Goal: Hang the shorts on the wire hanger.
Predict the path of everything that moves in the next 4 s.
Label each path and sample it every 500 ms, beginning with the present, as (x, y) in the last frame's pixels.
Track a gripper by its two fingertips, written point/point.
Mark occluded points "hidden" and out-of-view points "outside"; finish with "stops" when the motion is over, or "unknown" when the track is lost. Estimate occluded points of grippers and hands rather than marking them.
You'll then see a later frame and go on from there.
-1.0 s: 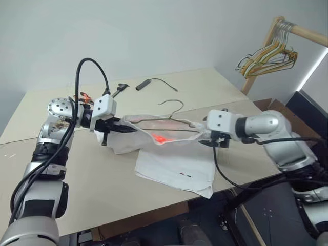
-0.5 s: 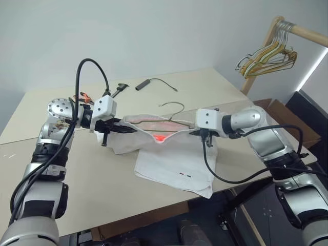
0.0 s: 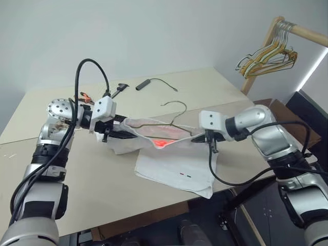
white shorts: (170, 152) (175, 151) (209, 147) (255, 134) (275, 139) (288, 148) (296, 154) stops
thin wire hanger: (166, 128) (189, 127) (245, 123) (302, 102) hidden hidden hidden hidden hidden
left gripper: (138, 137)/(140, 122) (137, 109)/(132, 84) (172, 83)/(157, 61) (187, 69)/(168, 50) (191, 67)/(171, 47) (193, 68)/(174, 47) (193, 69)/(174, 47) (188, 70)/(168, 47) (180, 69)/(157, 45)
right gripper: (191, 141)/(191, 138) (210, 150)/(211, 148) (246, 153)/(247, 150) (283, 133)/(285, 129) outside outside outside outside outside

